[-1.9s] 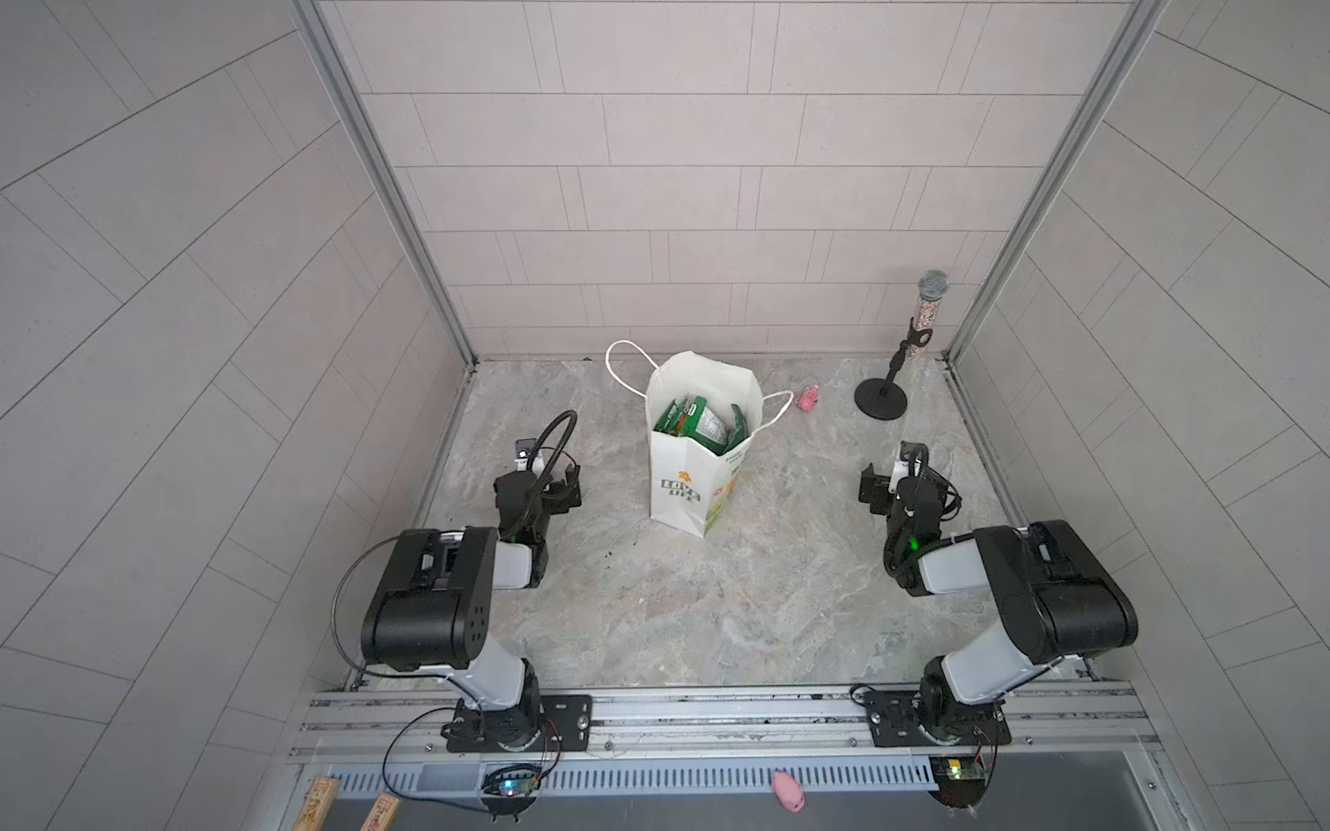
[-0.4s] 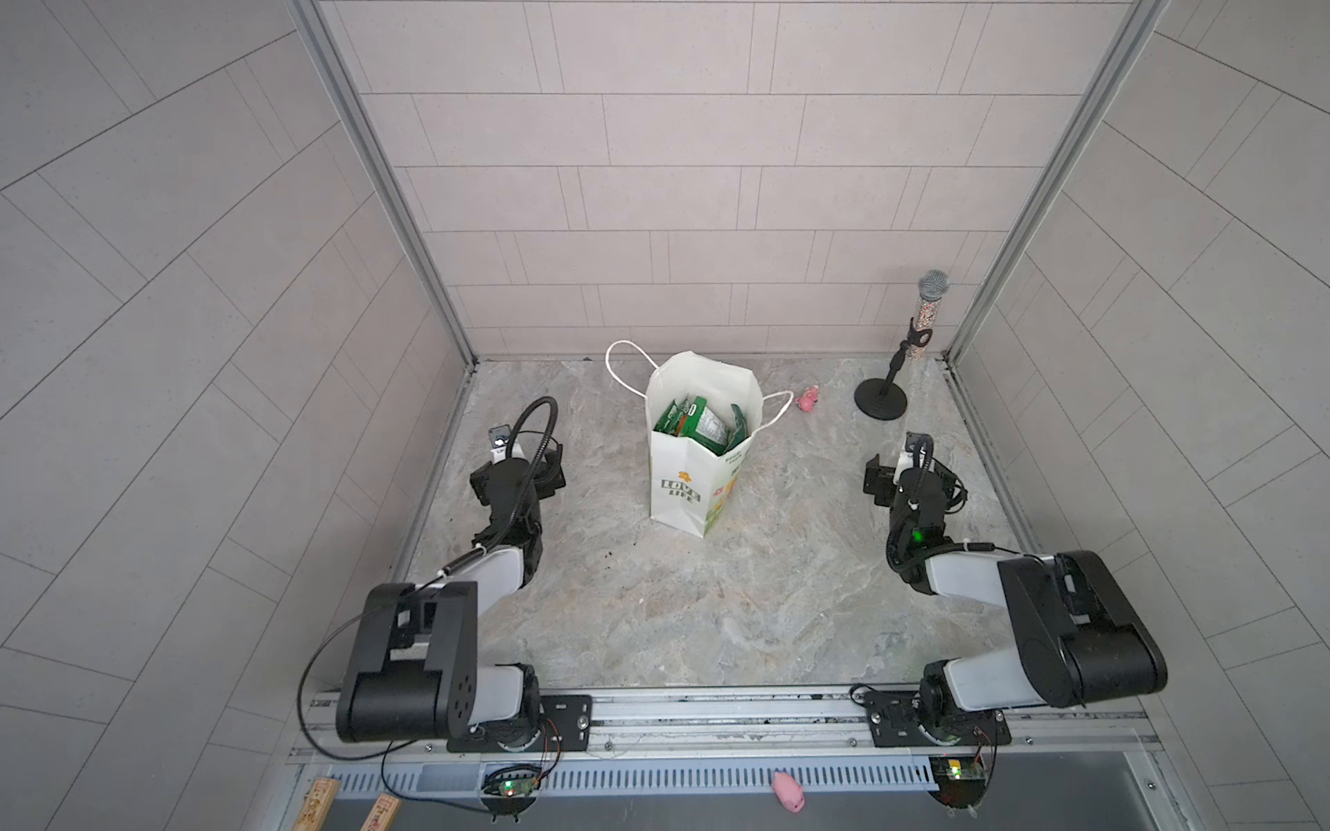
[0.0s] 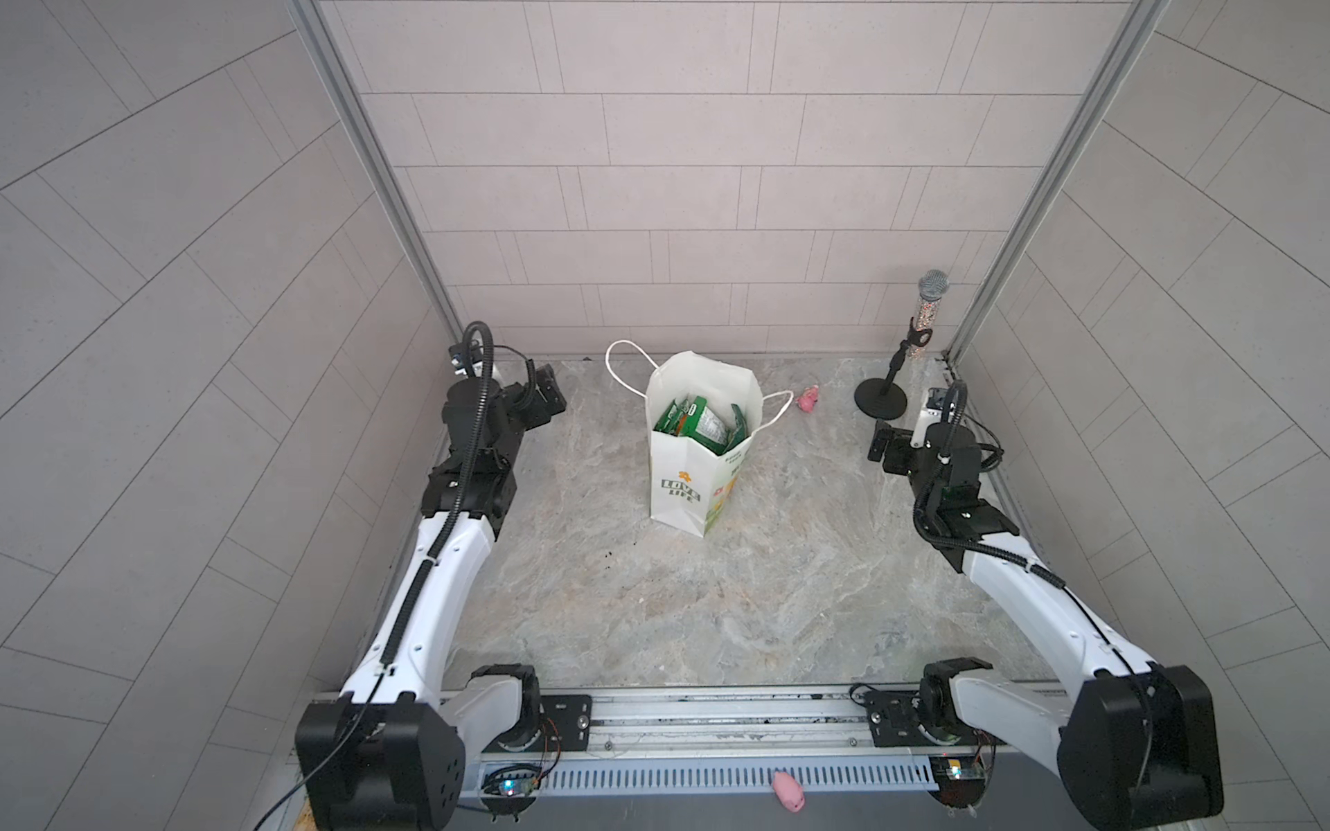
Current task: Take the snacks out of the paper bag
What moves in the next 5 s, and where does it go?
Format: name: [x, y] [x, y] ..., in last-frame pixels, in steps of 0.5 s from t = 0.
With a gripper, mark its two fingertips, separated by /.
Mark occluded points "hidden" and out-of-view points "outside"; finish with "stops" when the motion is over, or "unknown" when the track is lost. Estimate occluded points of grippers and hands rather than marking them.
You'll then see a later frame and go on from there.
white paper bag: [698, 443] [698, 443] [698, 443] [697, 442] [684, 440] [666, 432] [678, 435] [693, 443] [706, 461] [714, 470] [715, 472]
yellow-green snack packet: [669, 420] [669, 420] [669, 420] [666, 419] [656, 413] [641, 410] [650, 414] [668, 429] [718, 457] [741, 470] [744, 472]
green snack packet: [705, 428] [705, 428] [705, 428] [704, 428] [689, 424] [672, 422] [683, 427] [697, 436] [725, 462] [737, 471] [738, 472]
left gripper: [549, 368]/[563, 405] [611, 345]/[603, 380] [642, 355]/[632, 380] [632, 346]/[630, 355] [634, 338]/[632, 347] [641, 338]/[641, 346] [684, 360]/[681, 369] [713, 375]/[711, 383] [732, 383]/[730, 391] [744, 398]/[742, 406] [746, 401]/[744, 409]
right gripper: [871, 457]/[879, 424] [858, 476]/[852, 443] [844, 482]/[831, 451] [776, 501]/[762, 476] [734, 500]/[721, 479] [710, 495]/[693, 474] [783, 494]/[771, 469] [815, 463]/[797, 430] [781, 477]/[759, 445] [766, 505]/[746, 479] [764, 502]/[756, 480]

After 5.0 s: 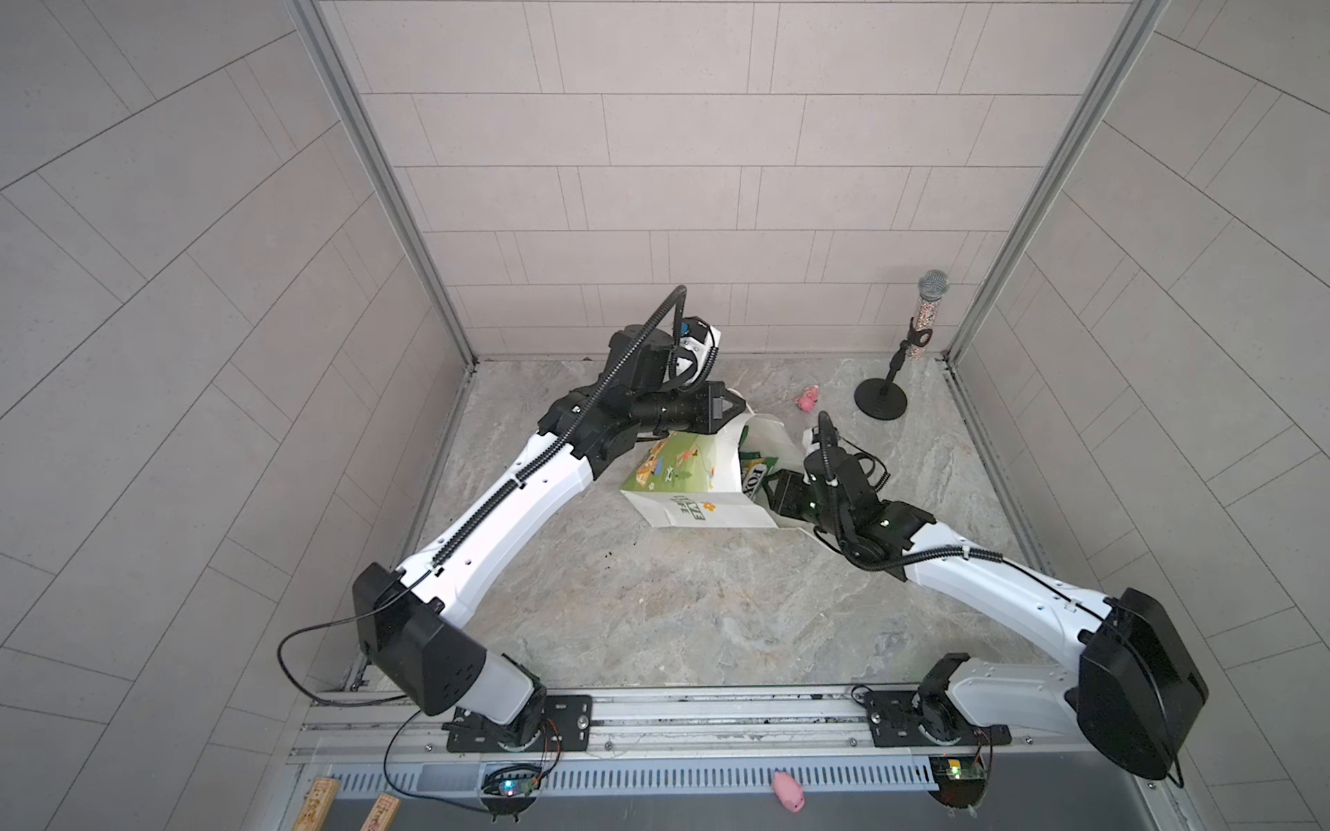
yellow-green snack packet: [744, 472] [744, 472] [743, 472] [748, 472] [757, 470] [770, 464] [801, 442] [851, 424] [866, 439] [855, 449] [831, 445]
right gripper: [765, 503]/[756, 480] [757, 496]/[754, 477] [751, 489]/[749, 481] [760, 481]/[759, 472] [767, 470]/[767, 463] [782, 456]/[782, 449] [816, 431]/[816, 425] [870, 413]/[870, 406] [879, 423]/[879, 416] [864, 431]/[864, 424] [846, 430]/[846, 423]

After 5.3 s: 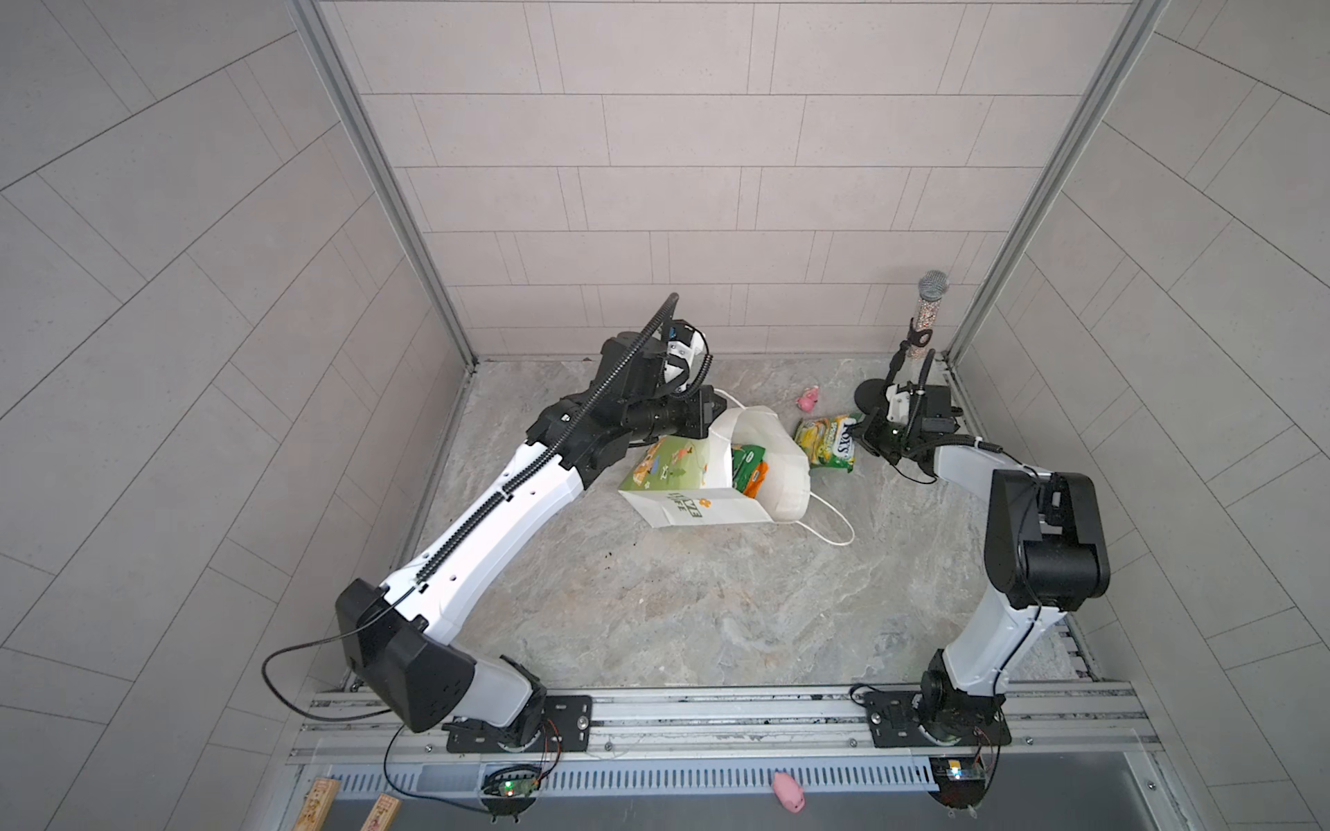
yellow-green snack packet: [827, 443] [846, 449] stops
left gripper: [727, 401]/[725, 409] [727, 401]/[725, 409] [727, 401]/[725, 409] [734, 408]/[732, 416] [741, 416]/[739, 425] [743, 428]/[741, 436] stops
right gripper: [850, 432]/[850, 426] [873, 443]/[873, 434] [877, 445]/[879, 428] [842, 471]/[836, 449] [800, 505]/[782, 478] [764, 535]/[745, 510] [764, 533]/[750, 509] [769, 525]/[761, 501] [767, 521]/[764, 499] [759, 517]/[759, 500] [757, 507]/[757, 497]

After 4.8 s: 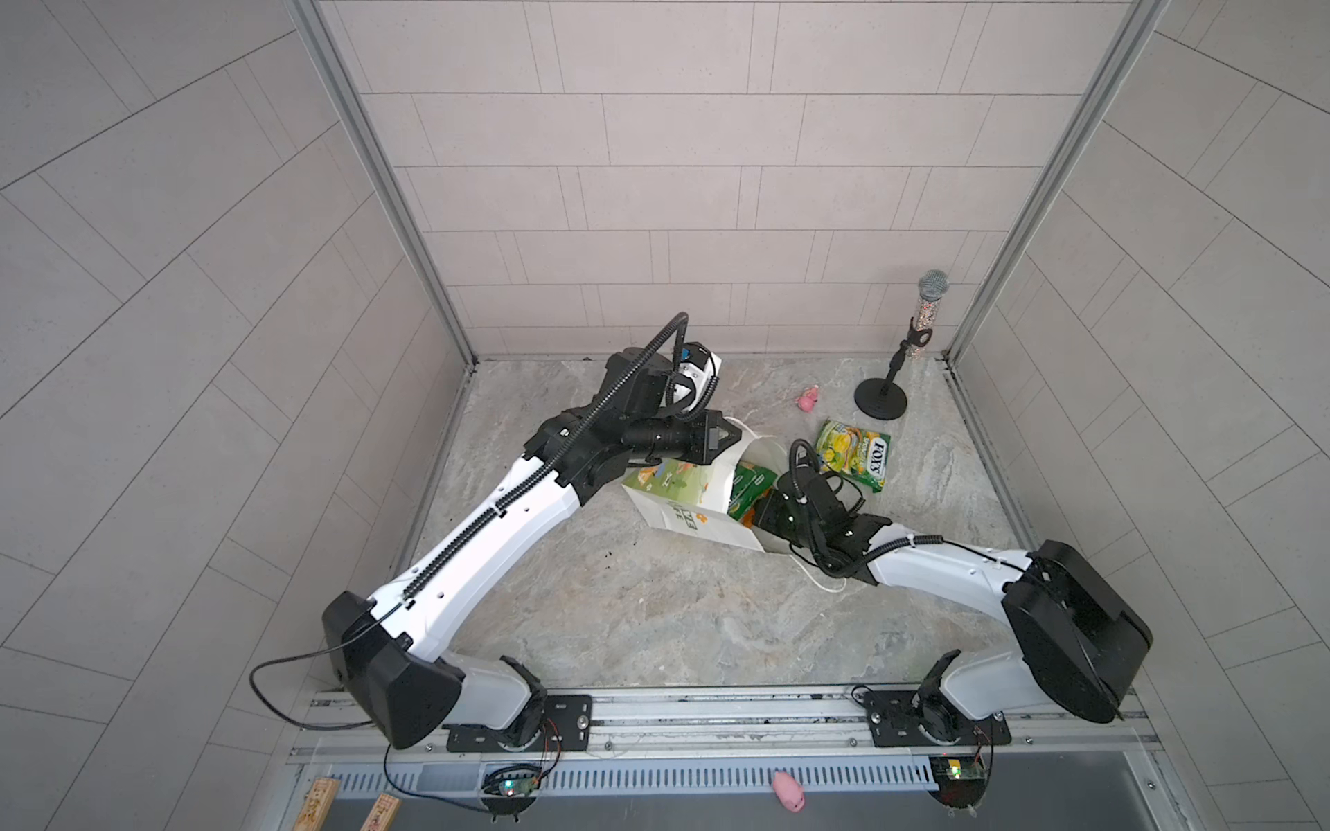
orange snack packet: [752, 503] [756, 497] [763, 490] [773, 475] [808, 461] [896, 451] [873, 497] [849, 499] [827, 503] [830, 515] [838, 522]
right gripper: [756, 513]/[756, 503] [759, 498]/[759, 489] [767, 482]/[767, 474] [782, 462]/[782, 456] [820, 444]/[820, 438] [904, 438]/[904, 432] [881, 484]/[881, 476] [849, 480]/[849, 474] [842, 482]/[842, 476] [860, 505]/[860, 498] [873, 513]/[872, 496]

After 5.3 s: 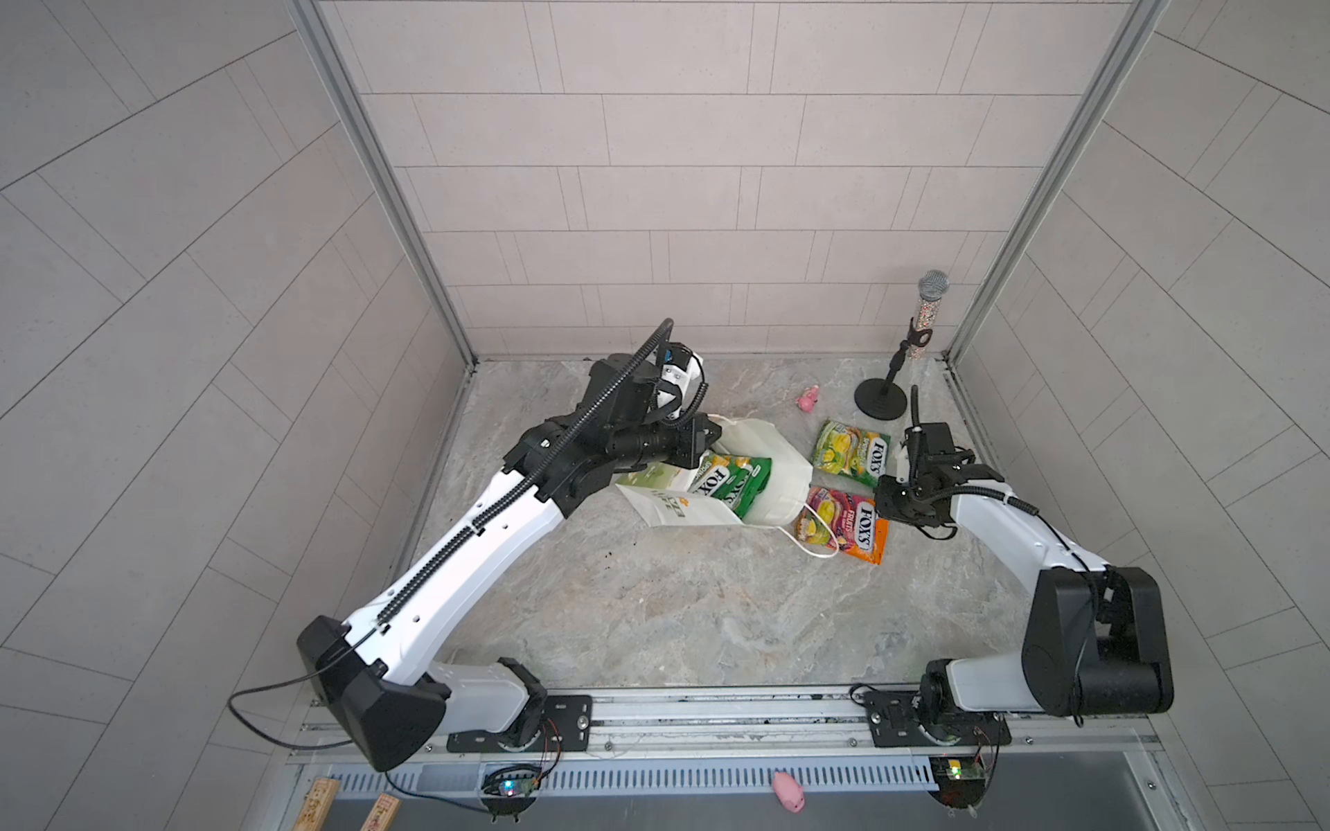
left gripper: [721, 426]/[719, 434] [728, 432]/[726, 440] [737, 439]/[735, 447] [742, 442]/[740, 450] [745, 444]/[743, 452] [745, 445]/[743, 453] [740, 441]/[738, 449] [735, 435]/[733, 443] stops
right gripper: [879, 513]/[877, 488] [842, 510]/[833, 481] [794, 519]/[773, 490] [766, 544]/[746, 516] [761, 538]/[751, 510] [759, 526]/[760, 494] [753, 524]/[756, 497] [756, 531]/[751, 505] stops

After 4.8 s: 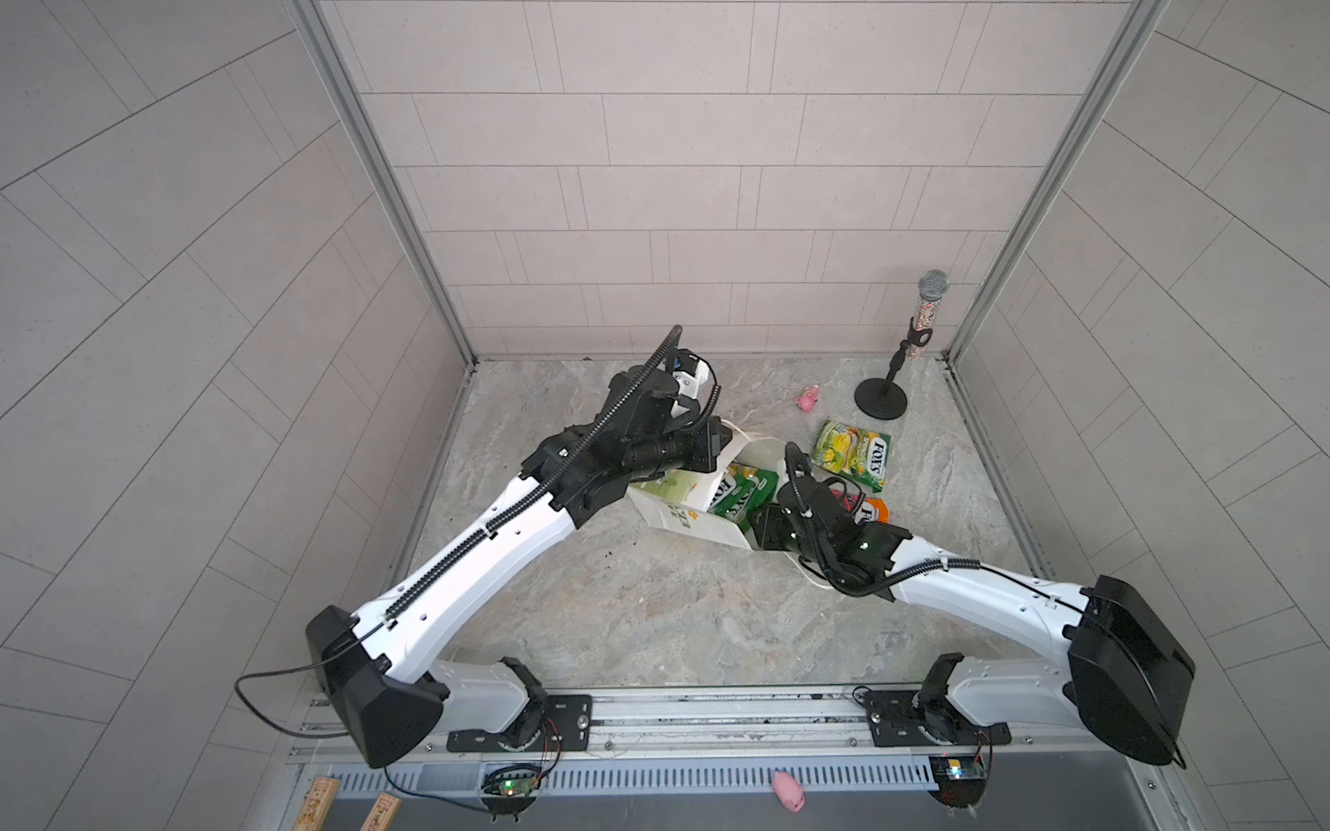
right gripper: [756, 542]/[748, 513] [756, 530]/[756, 501] [751, 523]/[751, 494] [745, 515]/[745, 488] [745, 512]/[745, 486] [753, 516]/[752, 492] [756, 519]/[758, 490] [749, 516]/[749, 491] [742, 513]/[743, 494] [739, 500]/[741, 490] [742, 482]/[742, 474]

